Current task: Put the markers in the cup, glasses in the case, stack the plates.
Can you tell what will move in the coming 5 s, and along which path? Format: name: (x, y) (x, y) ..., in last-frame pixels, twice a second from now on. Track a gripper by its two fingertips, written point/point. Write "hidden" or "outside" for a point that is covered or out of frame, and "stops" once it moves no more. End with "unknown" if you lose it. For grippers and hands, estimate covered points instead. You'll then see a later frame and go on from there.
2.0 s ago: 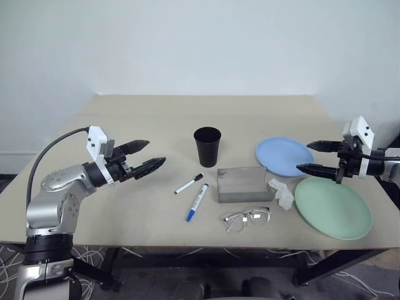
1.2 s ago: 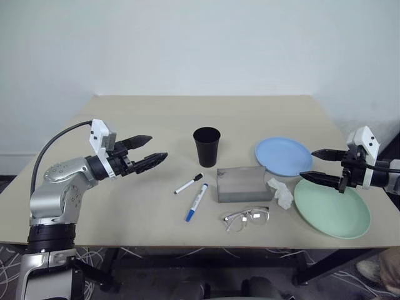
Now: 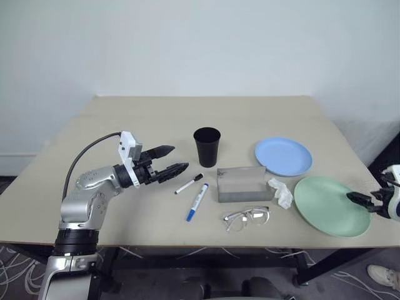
green plate: (333, 207) (331, 206) (328, 199) (323, 161) (284, 144) (281, 149) (283, 152) (278, 152) stops
crumpled white tissue: (282, 193) (281, 193) (278, 191) (279, 192) (282, 193) (280, 193) (276, 191) stops
right gripper: (346, 194)/(350, 211) (352, 206)/(353, 210) (355, 196)/(357, 199) (347, 163)/(349, 167) (310, 143)/(311, 147) (305, 148)/(306, 152) (308, 153)/(309, 157) (302, 152)/(303, 158) (296, 151)/(300, 160) (292, 157)/(290, 168) (290, 168)/(276, 181)

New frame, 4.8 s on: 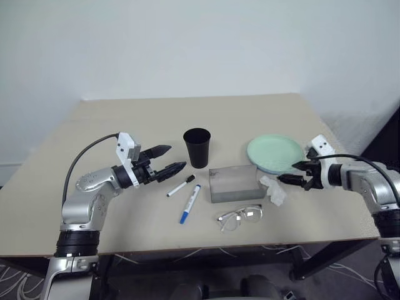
green plate: (276, 153) (278, 154) (281, 154) (283, 155) (284, 155) (283, 155) (282, 155) stops
crumpled white tissue: (274, 191) (276, 191) (278, 192) (280, 192) (280, 192) (279, 184) (281, 156) stops
left gripper: (171, 147)/(186, 163) (171, 147)/(186, 163) (171, 147)/(186, 163) (171, 147)/(186, 163) (171, 147)/(186, 163) (171, 147)/(186, 163) (174, 147)/(189, 163) (187, 149)/(200, 168) (199, 151)/(212, 172) (215, 157)/(227, 180) (234, 179)/(240, 204)
right gripper: (291, 166)/(277, 178) (288, 171)/(275, 185) (285, 177)/(274, 192) (283, 182)/(272, 198) (281, 186)/(273, 198) (279, 182)/(275, 186) (283, 154)/(279, 158) (289, 145)/(281, 155) (295, 136)/(284, 151) (298, 130)/(285, 149) (296, 134)/(284, 153)

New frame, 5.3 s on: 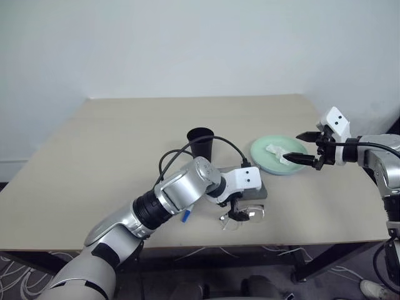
clear eyeglasses: (242, 216) (242, 216) (243, 215) (246, 213) (249, 203) (252, 172) (242, 182) (241, 187) (240, 190) stops
left gripper: (246, 192)/(249, 218) (246, 197)/(249, 218) (246, 201)/(248, 214) (248, 205)/(249, 209) (250, 195)/(251, 199) (251, 166)/(252, 169) (241, 174)/(242, 178) (241, 178)/(242, 184) (242, 166)/(245, 183) (239, 146)/(245, 167) (230, 144)/(236, 159)
right gripper: (296, 137)/(283, 156) (297, 138)/(283, 157) (298, 138)/(284, 156) (300, 136)/(284, 154) (300, 132)/(284, 151) (297, 129)/(282, 147) stops

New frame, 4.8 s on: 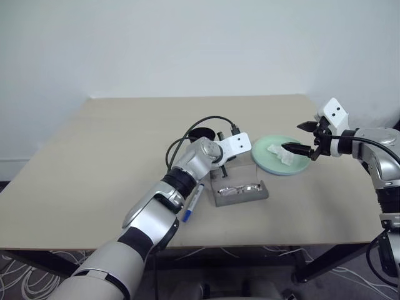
gray glasses case: (238, 186) (238, 186) (238, 187) (241, 193) stops
left gripper: (228, 139)/(236, 157) (232, 152)/(236, 162) (234, 163)/(236, 167) (233, 175)/(235, 179) (218, 164)/(225, 177) (196, 162)/(210, 178) (186, 174)/(202, 187) (186, 177)/(202, 190) (189, 181)/(212, 193) (189, 187)/(211, 198) (193, 194)/(206, 201)
right gripper: (296, 126)/(281, 145) (296, 126)/(281, 145) (296, 129)/(282, 148) (295, 145)/(284, 165) (295, 151)/(286, 172) (293, 151)/(285, 173) (289, 152)/(281, 173) (288, 152)/(281, 173) (286, 151)/(279, 172) (286, 153)/(278, 174) (286, 154)/(277, 175)

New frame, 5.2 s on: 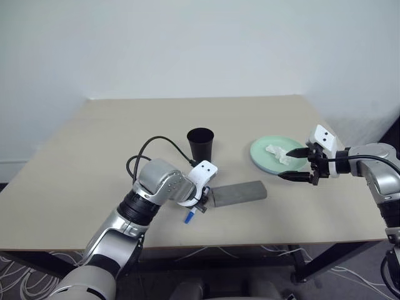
blue-capped white marker: (197, 205) (189, 195) (189, 163) (195, 134) (201, 121) (204, 137) (205, 145) stops
left gripper: (196, 197)/(202, 201) (188, 187)/(194, 190) (191, 155)/(196, 158) (195, 127)/(200, 130) (199, 111)/(206, 114) (199, 111)/(215, 116) (196, 111)/(215, 124) (191, 137)/(207, 155) (187, 165)/(201, 182) (185, 170)/(196, 186) (188, 176)/(194, 183)
right gripper: (286, 154)/(277, 175) (285, 154)/(277, 175) (284, 152)/(276, 173) (283, 149)/(274, 170) (282, 147)/(273, 168) (281, 147)/(273, 167) (281, 147)/(273, 167) (280, 147)/(272, 167) stops

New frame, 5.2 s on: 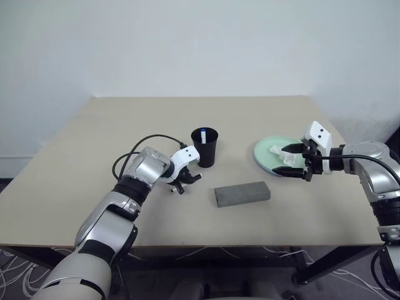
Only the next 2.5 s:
black-capped white marker: (187, 182) (212, 165) (210, 121) (206, 117) (206, 132) (205, 144)
left gripper: (189, 178)/(193, 182) (216, 159)/(220, 163) (211, 112)/(215, 114) (206, 108)/(211, 110) (201, 110)/(214, 116) (196, 109)/(217, 119)

